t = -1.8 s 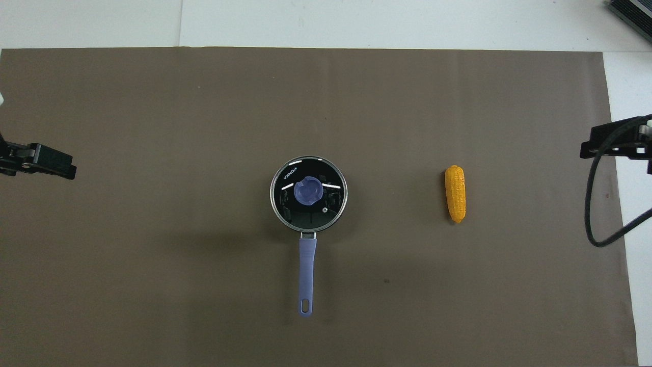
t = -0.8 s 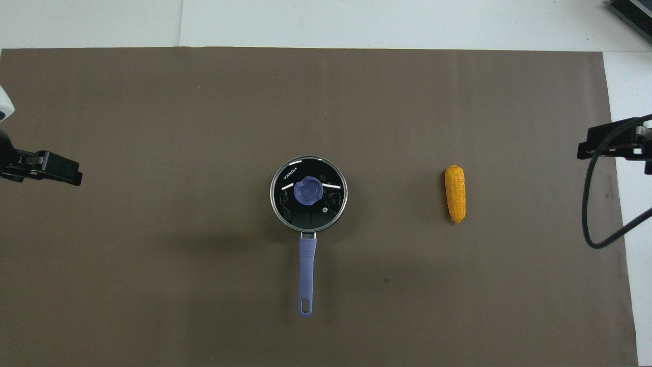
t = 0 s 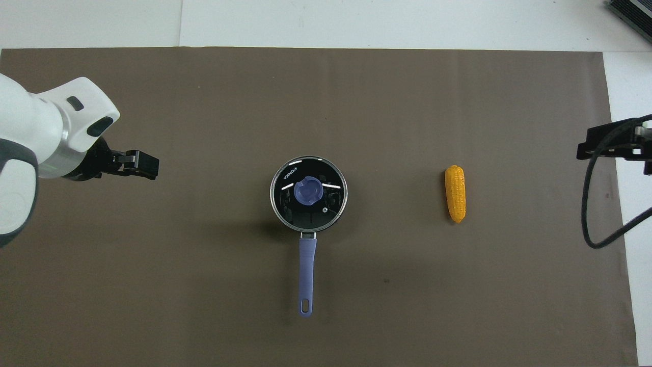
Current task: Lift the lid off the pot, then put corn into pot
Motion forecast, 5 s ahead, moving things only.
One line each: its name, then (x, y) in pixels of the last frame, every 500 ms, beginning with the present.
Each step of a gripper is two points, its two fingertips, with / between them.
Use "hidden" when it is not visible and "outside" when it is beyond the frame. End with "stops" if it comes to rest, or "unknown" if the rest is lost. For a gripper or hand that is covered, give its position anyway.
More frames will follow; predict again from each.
glass lid with blue knob: (309, 194) (309, 194) (309, 194) (309, 194) (309, 194) (309, 194) (309, 194) (307, 193) (290, 180) (267, 165) (205, 152)
robot's left gripper: (154, 173)/(104, 172) (224, 178)/(177, 180) (287, 189)/(244, 192) (324, 193)/(283, 198) (335, 196)/(296, 199) (329, 188)/(290, 193) (327, 186)/(290, 191) (319, 186)/(298, 190) (313, 174)/(291, 178) (275, 151)/(252, 158) (215, 140)/(191, 146)
robot's right gripper: (646, 166)/(583, 152) (647, 166)/(584, 152) (649, 168)/(586, 154) (648, 178)/(585, 164) (645, 183)/(583, 168) (644, 185)/(583, 171) (644, 187)/(582, 173) (643, 188)/(581, 174) (629, 182)/(570, 169) (574, 182)/(525, 171) (512, 194)/(473, 186)

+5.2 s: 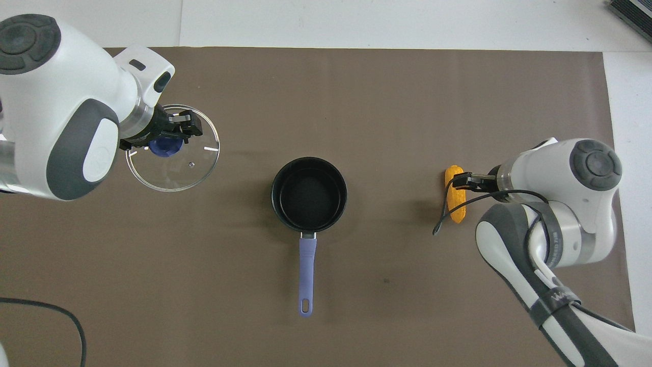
glass lid with blue knob: (172, 148) (109, 161) (79, 192) (80, 213) (105, 230) (115, 236) stops
yellow corn cob: (455, 194) (455, 193) (447, 183) (414, 176) (361, 184) (329, 190) (312, 193) stops
robot's left gripper: (187, 138)/(162, 144) (120, 152)/(94, 155) (84, 186)/(59, 187) (90, 205)/(66, 207) (115, 224)/(94, 227) (122, 231)/(102, 234) (127, 228)/(91, 232) (119, 205)/(78, 207) (119, 183)/(74, 181) (97, 174)/(47, 171) (85, 178)/(33, 175)
robot's right gripper: (497, 191)/(459, 185) (466, 189)/(442, 186) (460, 173)/(446, 172) (418, 168)/(402, 168) (371, 175)/(355, 176) (329, 193)/(313, 192) (323, 192)/(308, 188) (316, 190)/(302, 186) (317, 189)/(304, 184) (321, 190)/(299, 183) (325, 184)/(293, 174)

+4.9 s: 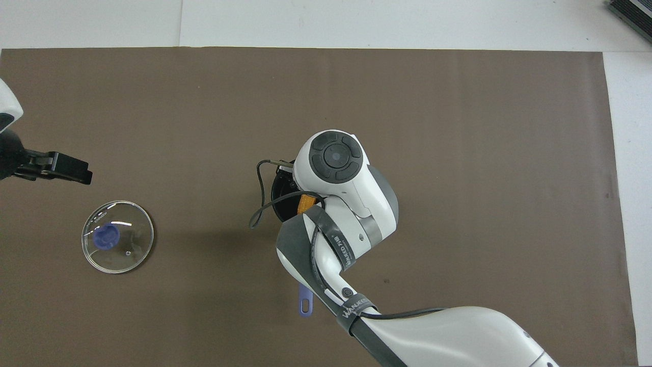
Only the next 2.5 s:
robot's left gripper: (85, 177)/(33, 174) (77, 186)/(23, 182) (69, 186)/(13, 181) stops
robot's right gripper: (322, 186)/(294, 177) (382, 165)/(340, 148) (507, 154)/(459, 140) (593, 168)/(535, 158) (641, 164)/(578, 150) (638, 164)/(576, 151)

